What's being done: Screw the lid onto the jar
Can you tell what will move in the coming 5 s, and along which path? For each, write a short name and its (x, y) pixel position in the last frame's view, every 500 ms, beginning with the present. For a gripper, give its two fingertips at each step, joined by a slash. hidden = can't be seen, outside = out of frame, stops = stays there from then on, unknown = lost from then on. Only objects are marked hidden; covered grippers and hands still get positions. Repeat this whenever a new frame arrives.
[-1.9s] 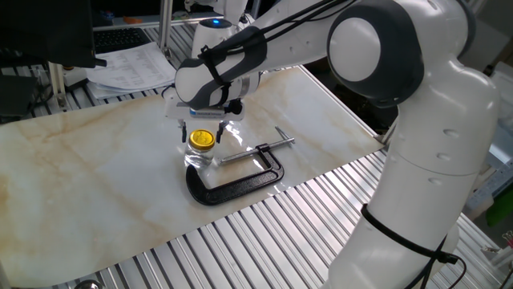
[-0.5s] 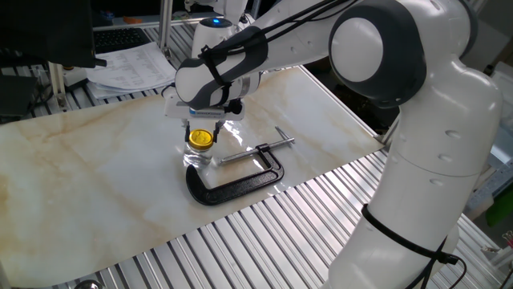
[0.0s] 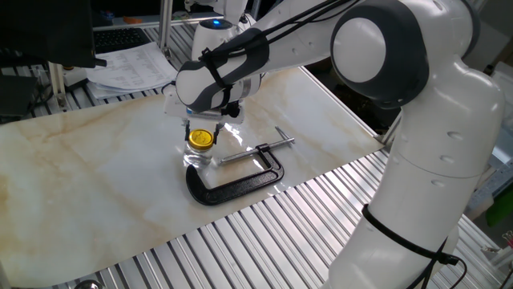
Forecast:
gripper: (212, 142)/(189, 140) (212, 143)/(190, 139) (211, 145)/(191, 137) (210, 146)/(191, 136) (208, 147)/(193, 134) (206, 148)/(193, 133) (203, 148)/(196, 131) stops

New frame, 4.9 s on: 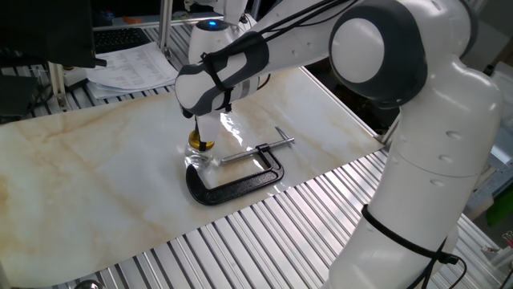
gripper: (202, 148)/(199, 132) (201, 148)/(198, 132) (201, 148)/(199, 132) (201, 148)/(199, 132) (201, 148)/(199, 132) (201, 148)/(199, 132) (201, 148)/(199, 132) (200, 149)/(198, 129) (202, 140)/(193, 120) (204, 139)/(190, 120) (206, 138)/(187, 120)

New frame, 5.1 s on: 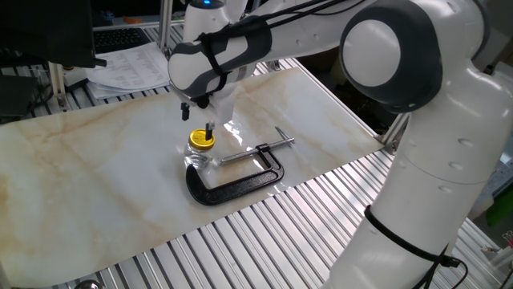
gripper: (206, 138)/(187, 121) (209, 136)/(184, 122) (210, 134)/(182, 124) (211, 131)/(182, 125) (212, 129)/(181, 126) (212, 128)/(181, 128) (211, 127)/(181, 129) (210, 126)/(182, 132) (210, 128)/(185, 137) (211, 132)/(188, 142) (211, 133)/(186, 144)

